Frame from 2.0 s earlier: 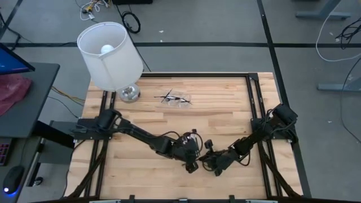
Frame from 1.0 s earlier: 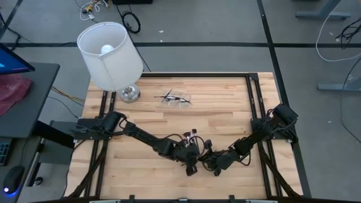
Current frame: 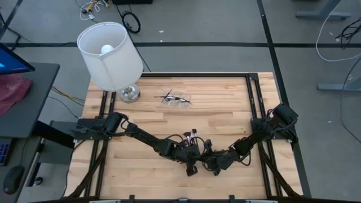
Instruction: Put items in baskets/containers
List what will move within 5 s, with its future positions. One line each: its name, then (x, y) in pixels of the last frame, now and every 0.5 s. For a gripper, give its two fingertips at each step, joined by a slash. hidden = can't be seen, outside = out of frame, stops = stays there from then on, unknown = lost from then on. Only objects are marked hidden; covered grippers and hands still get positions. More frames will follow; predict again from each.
slim black makeup brush: hidden hidden (184, 131) (192, 125) (196, 106) (194, 98) (191, 101) (189, 96) (189, 95) (189, 95) (187, 100)
robot's left gripper: (197, 159)/(198, 159) (198, 155)/(199, 156) (187, 130)/(187, 131) (192, 122)/(192, 123) (205, 98)/(205, 99) (192, 96)/(193, 96) (197, 99)/(197, 100) (194, 92)/(194, 92) stops
robot's right gripper: (198, 160)/(197, 158) (206, 156)/(206, 151) (216, 155)/(215, 149) (210, 148)/(210, 142) (209, 138)/(210, 133) (208, 129)/(209, 125) (205, 117)/(206, 113) (208, 117)/(208, 113) (205, 118)/(206, 114) (205, 119)/(205, 115) (211, 92)/(213, 90)

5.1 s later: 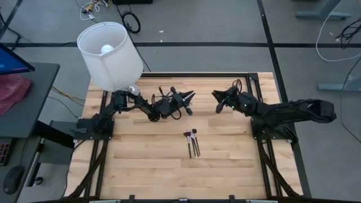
robot's left gripper: (193, 91)/(195, 93) (196, 93)/(197, 95) (196, 125)/(196, 128) (193, 133)/(195, 140) (192, 139)/(194, 145) (186, 143)/(190, 147) (186, 146)/(190, 149) (188, 143)/(192, 146) (188, 140)/(191, 144) (185, 141)/(186, 143) (182, 140)/(184, 144)
robot's right gripper: (212, 93)/(213, 91) (206, 111)/(206, 110) (205, 121)/(205, 119) (206, 135)/(205, 130) (205, 145)/(204, 139) (198, 149)/(197, 143) (197, 152)/(196, 146) (198, 157)/(196, 151) (195, 158)/(192, 152) (199, 151)/(197, 144) (200, 149)/(198, 142)

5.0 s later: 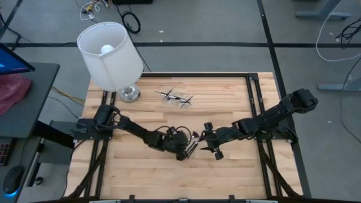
fan makeup brush: (189, 143) (188, 143) (185, 140) (184, 140) (184, 139) (184, 138) (184, 137) (188, 126) (189, 105) (187, 98) (186, 100)
robot's left gripper: (182, 140)/(184, 144) (182, 139)/(182, 140) (182, 137)/(182, 137) (185, 136)/(185, 136) (186, 135)/(186, 136) (186, 136)/(186, 136) (185, 135)/(187, 138) (181, 130)/(184, 135) (171, 122)/(173, 127) (169, 122)/(171, 126) (168, 121)/(171, 125)
robot's right gripper: (200, 149)/(198, 142) (199, 144)/(197, 137) (191, 136)/(190, 130) (189, 135)/(187, 129) (189, 135)/(187, 131) (189, 135)/(188, 133) (188, 134)/(188, 133) (188, 127)/(188, 126) (193, 103)/(192, 102) (188, 89)/(188, 89) (183, 92)/(181, 92)

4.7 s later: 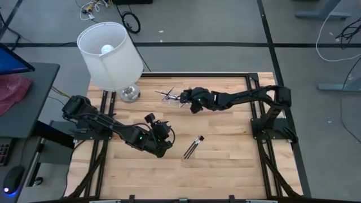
fine-tipped makeup brush: (192, 149) (192, 149) (192, 149) (192, 149) (192, 149) (192, 149) (192, 149) hidden hidden hidden (133, 144)
robot's left gripper: (168, 121)/(171, 125) (168, 121)/(171, 125) (168, 123)/(171, 126) (169, 131)/(171, 134) (192, 145)/(194, 149) (194, 145)/(197, 149) (191, 146)/(193, 149) (190, 145)/(191, 146) (191, 142)/(191, 142) stops
robot's right gripper: (185, 90)/(185, 90) (183, 94)/(181, 94) (189, 87)/(187, 85) (200, 107)/(200, 103) (208, 146)/(207, 143) (209, 143)/(207, 140) (209, 143)/(207, 140) (208, 141)/(207, 138) (206, 138)/(204, 131) (198, 139)/(196, 133) (198, 138)/(198, 137)

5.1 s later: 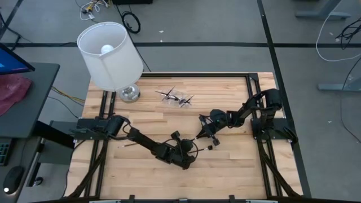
pale-tipped makeup brush: (187, 144) (186, 142) (187, 143) (187, 143) (177, 137) (172, 129) (176, 130) (179, 132) (181, 131) (182, 130) (182, 122)
fine-tipped makeup brush: (133, 144) (132, 156) (135, 164) (138, 173) (142, 181) (144, 185) stops
robot's left gripper: (192, 140)/(192, 140) (192, 139)/(193, 142) (190, 136)/(193, 142) (192, 140)/(192, 140) (180, 134)/(181, 135) (174, 123)/(174, 123) (180, 126)/(180, 127) (181, 128)/(182, 128) (182, 128)/(183, 128) (184, 128)/(186, 130) (183, 124)/(187, 131)
robot's right gripper: (197, 138)/(197, 137) (196, 136)/(196, 136) (196, 137)/(196, 137) (196, 138)/(196, 137) (195, 130)/(194, 125) (200, 121)/(199, 114) (190, 125)/(188, 119) (186, 131)/(183, 125) (186, 130)/(185, 128) (185, 129)/(185, 129) (183, 121)/(183, 121)

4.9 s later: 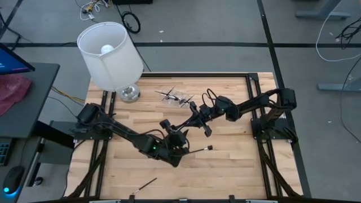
pale-tipped makeup brush: (180, 127) (186, 100) (178, 86) (167, 92) stops
robot's left gripper: (184, 124)/(188, 130) (168, 120)/(174, 128) stops
robot's right gripper: (183, 125)/(183, 125) (185, 100)/(185, 100) (173, 86)/(173, 86) (172, 91)/(172, 91) (171, 92)/(171, 88) (181, 101)/(181, 95) (197, 127)/(196, 122) (196, 136)/(195, 131) stops

